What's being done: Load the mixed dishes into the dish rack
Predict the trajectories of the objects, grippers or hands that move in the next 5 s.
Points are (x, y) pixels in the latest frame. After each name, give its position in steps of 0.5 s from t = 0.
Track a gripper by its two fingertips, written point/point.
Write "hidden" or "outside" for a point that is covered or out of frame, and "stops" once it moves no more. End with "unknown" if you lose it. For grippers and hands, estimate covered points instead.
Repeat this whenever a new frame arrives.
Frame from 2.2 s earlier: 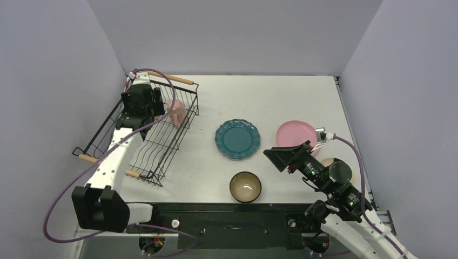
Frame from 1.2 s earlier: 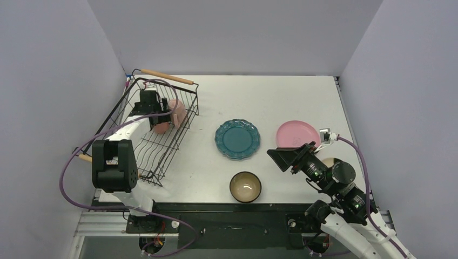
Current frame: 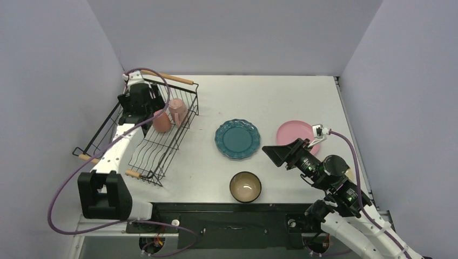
cream plate with dark patch: (335, 175) (335, 175) (335, 175) (336, 175) (338, 176) (339, 176) (337, 176) (337, 176) (336, 174) (333, 167) (334, 161)
robot's left gripper: (136, 108)/(157, 100) (191, 103)/(213, 112) (201, 106)/(223, 117) (198, 104)/(220, 116) (199, 105)/(221, 116) (201, 106)/(223, 117) stops
robot's right gripper: (263, 146)/(270, 147) (264, 147)/(274, 152) (325, 153)/(332, 166) (355, 183)/(356, 196) (346, 190)/(346, 201) (346, 190)/(347, 200) (345, 173)/(348, 188) (347, 174)/(349, 186) (349, 179)/(350, 192) (343, 171)/(343, 179) (343, 172)/(343, 172)

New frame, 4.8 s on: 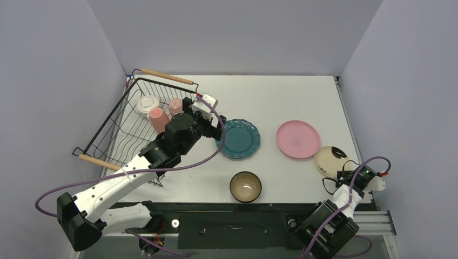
cream plate with dark patch: (331, 162) (337, 159) (333, 149) (312, 127) (278, 121) (256, 126) (253, 126) (244, 133) (233, 139) (189, 119) hidden
robot's left gripper: (204, 108)/(225, 119) (204, 108)/(225, 119) (205, 109)/(226, 120) (209, 112)/(230, 122) (213, 120)/(228, 118) (220, 126)/(231, 123) (220, 121)/(232, 122) (221, 122)/(232, 123) (223, 129)/(223, 129) (183, 107)/(183, 107) (112, 107)/(112, 107)
robot's right gripper: (341, 174)/(341, 176) (349, 172)/(349, 172) (350, 160)/(350, 160) (334, 135)/(334, 135) (294, 124)/(294, 124) (274, 128)/(274, 128) (270, 130)/(270, 130) (263, 133)/(263, 133) (252, 138)/(252, 138) (258, 130)/(271, 131) (261, 141)/(276, 140)

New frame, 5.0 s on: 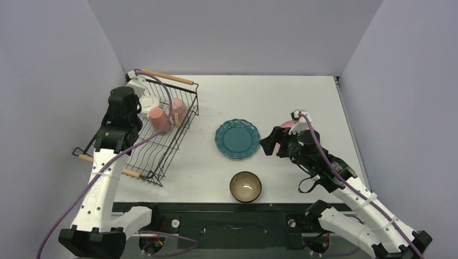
robot's left gripper: (111, 107)/(111, 107) (110, 128)/(110, 128) (111, 134)/(111, 134) (114, 133)/(114, 133) (107, 128)/(118, 136) (91, 122)/(106, 131) (85, 123)/(100, 130) (87, 114)/(110, 119) (147, 76)/(173, 80) (174, 87)/(198, 93) (190, 106)/(210, 117)
robot's right gripper: (261, 141)/(275, 140) (258, 150)/(272, 145) (257, 154)/(271, 148) (256, 153)/(271, 148) (256, 153)/(271, 148) (255, 153)/(271, 148) (255, 153)/(271, 148) (254, 154)/(270, 149) (262, 148)/(277, 146) (265, 145)/(279, 148) (275, 144)/(285, 152)

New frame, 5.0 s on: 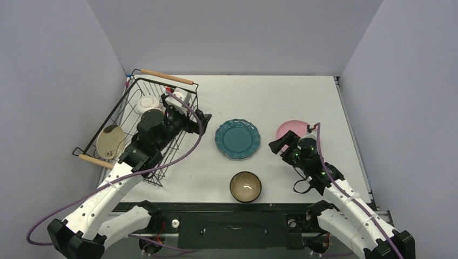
pink plate: (298, 140) (298, 140) (298, 140) (297, 140) (293, 137) (284, 125) (249, 130) (223, 142) (214, 145) (202, 147) (179, 142)
robot's left gripper: (190, 103)/(210, 114) (182, 114)/(203, 125) (184, 115)/(204, 126) (185, 115)/(206, 126) (184, 115)/(205, 126) (187, 116)/(207, 127) (187, 118)/(208, 126) (183, 124)/(203, 129) (188, 133)/(201, 136) (187, 137)/(187, 138) (150, 126)/(151, 126)
robot's right gripper: (271, 144)/(281, 152) (309, 154)/(318, 166) (306, 155)/(310, 161) (310, 155)/(310, 155) (310, 155)/(310, 155) (302, 136)/(302, 136) (269, 135)/(269, 135) (244, 141)/(244, 141) (236, 141)/(236, 141) (227, 142)/(227, 142) (225, 136)/(238, 133)

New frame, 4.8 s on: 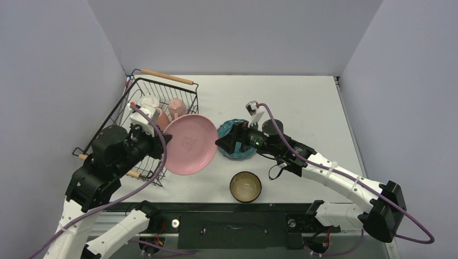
pink plate: (190, 145) (158, 137) (131, 131) (126, 132) (119, 138) (121, 140) (121, 142) (119, 143) (116, 145) stops
robot's left gripper: (169, 134)/(170, 134) (118, 123)/(120, 124) (119, 129)/(120, 129) (121, 121)/(122, 121) (113, 120)/(114, 121) (117, 124)/(118, 124) (116, 128)/(117, 129) (101, 129)/(115, 135) (89, 131)/(105, 135) (84, 134)/(105, 136) (82, 134)/(104, 134)
robot's right gripper: (217, 141)/(229, 137) (239, 126)/(253, 124) (236, 138)/(248, 136) (232, 147)/(243, 143) (232, 151)/(243, 145) (232, 157)/(244, 149) (230, 158)/(242, 150) stops

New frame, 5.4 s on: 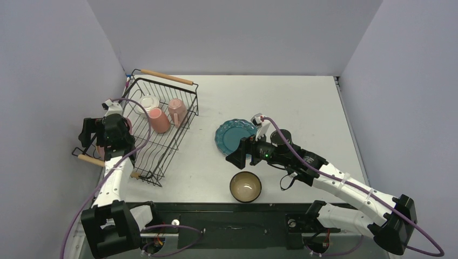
pink plate: (114, 140) hidden hidden hidden (118, 142) (119, 140) (122, 134) (124, 127) (121, 126) (123, 129) (124, 132)
robot's left gripper: (79, 137)/(102, 135) (82, 139)/(105, 134) (87, 138)/(111, 133) (95, 138)/(118, 134) (100, 142)/(121, 138) (107, 145)/(112, 145) (101, 142)/(101, 142) (98, 135)/(98, 135) (97, 138)/(97, 138) (100, 141)/(100, 141) (94, 148)/(108, 145)

